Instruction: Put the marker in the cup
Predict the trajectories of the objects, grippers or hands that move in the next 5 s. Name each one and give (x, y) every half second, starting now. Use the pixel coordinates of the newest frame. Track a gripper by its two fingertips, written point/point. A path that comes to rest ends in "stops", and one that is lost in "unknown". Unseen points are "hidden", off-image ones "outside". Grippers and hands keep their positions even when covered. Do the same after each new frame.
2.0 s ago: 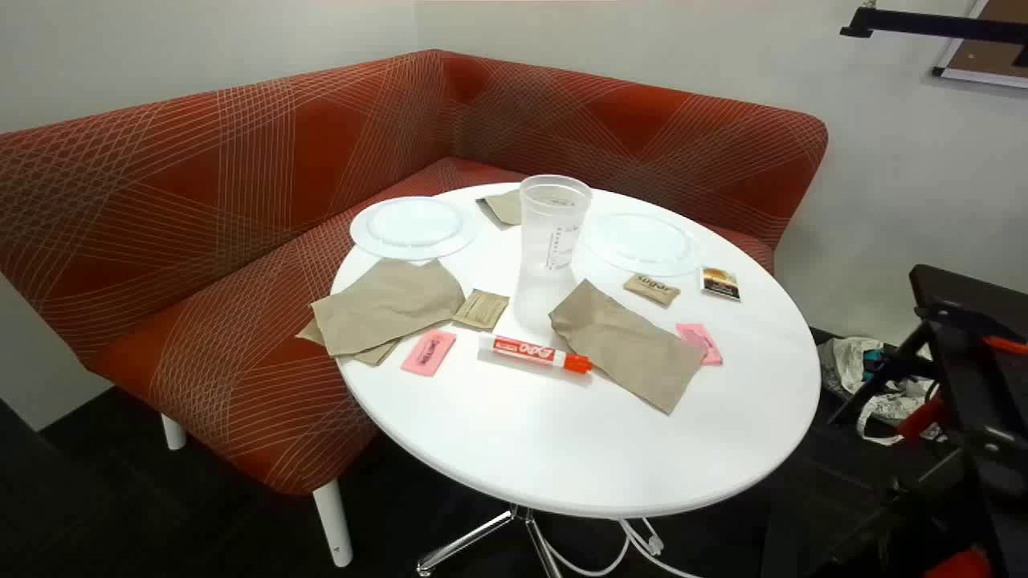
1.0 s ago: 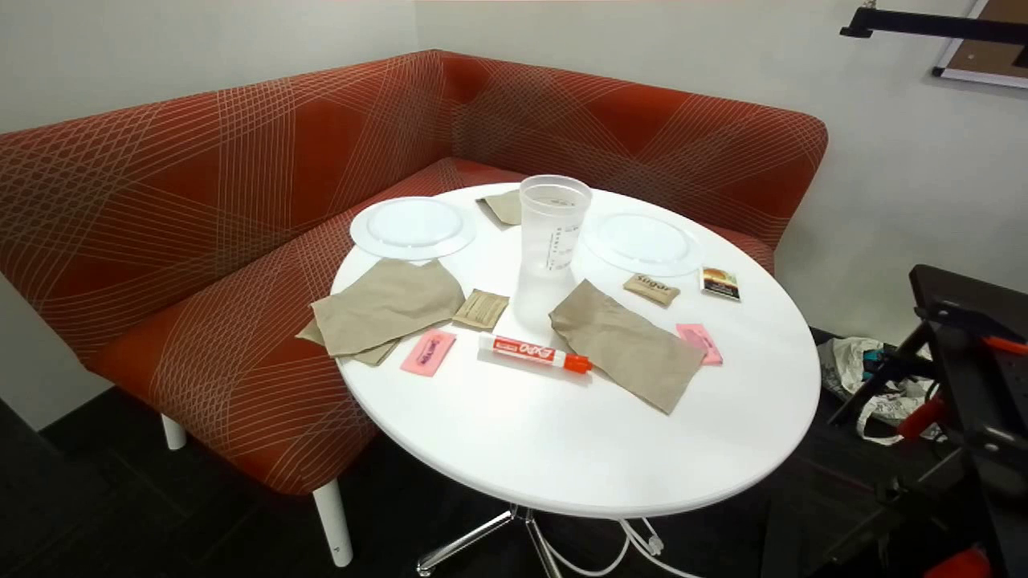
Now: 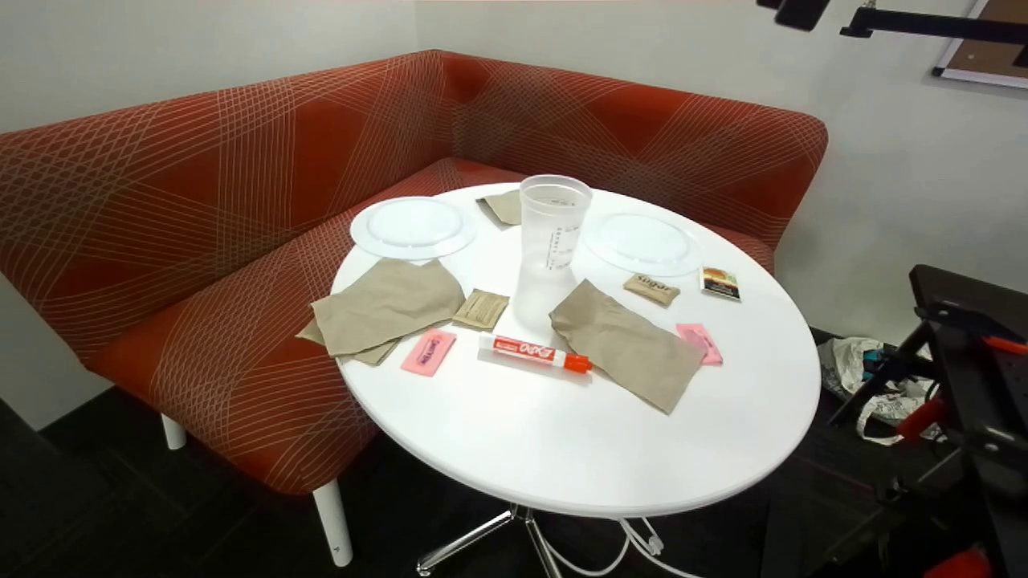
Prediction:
orange and white Expo marker: (535, 353) (535, 353) (535, 353) (535, 353) (535, 353) (535, 353) (535, 353) (536, 350) (536, 338) (551, 275) (577, 194)
gripper: (763, 8)/(785, 26) (678, 137)/(689, 179) (633, 232)/(638, 287) (583, 274)/(577, 330) (535, 281)/(518, 331) (521, 299)/(501, 347) (516, 314)/(497, 359) (508, 328)/(500, 345) (502, 332)/(496, 342) (505, 270)/(496, 280) (535, 137)/(524, 145)

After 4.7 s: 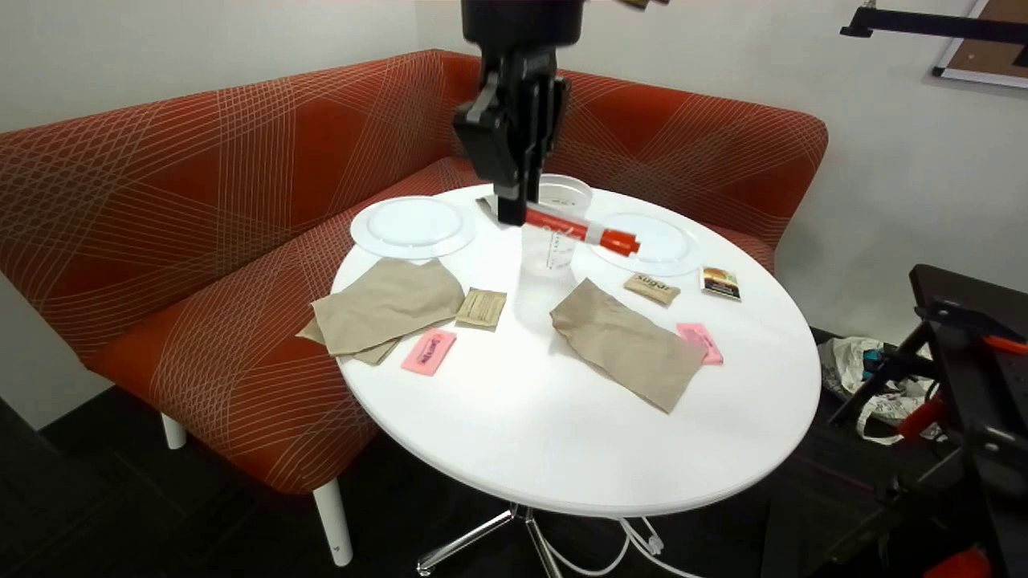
orange and white Expo marker: (570, 226) (584, 166) (549, 180) (512, 199) (531, 152) (554, 99) (577, 47) (614, 58) (610, 90) (599, 121) (595, 128)
gripper: (521, 213)/(511, 222) (536, 148)/(526, 156) (513, 155)/(499, 163) (487, 164)/(468, 168) (490, 114)/(469, 114) (528, 42)/(508, 38) (604, 11)/(586, 6) (648, 17)/(630, 12) (634, 42)/(617, 38) (622, 112)/(605, 109) (619, 133)/(602, 130)

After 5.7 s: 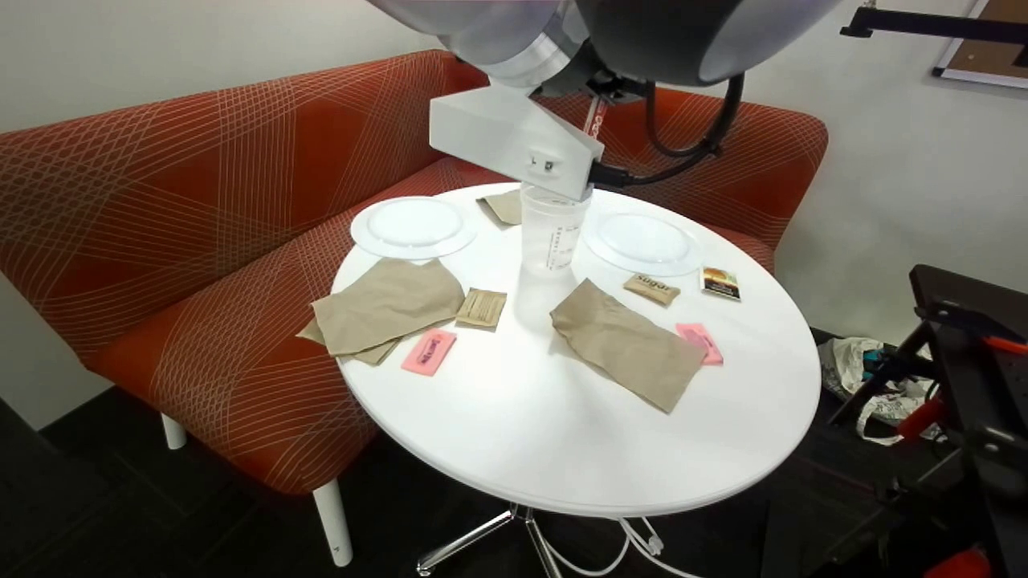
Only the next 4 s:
orange and white Expo marker: (588, 138) (583, 124) (577, 139) (572, 171) (570, 199) (564, 221) (551, 230) stops
gripper: (613, 96)/(596, 92) (607, 74)/(591, 70) (602, 92)/(587, 89) (594, 117)/(580, 114) (590, 141)/(576, 139) (588, 158)/(567, 156) (598, 155)/(540, 147) (595, 126)/(525, 116) (617, 68)/(538, 61)

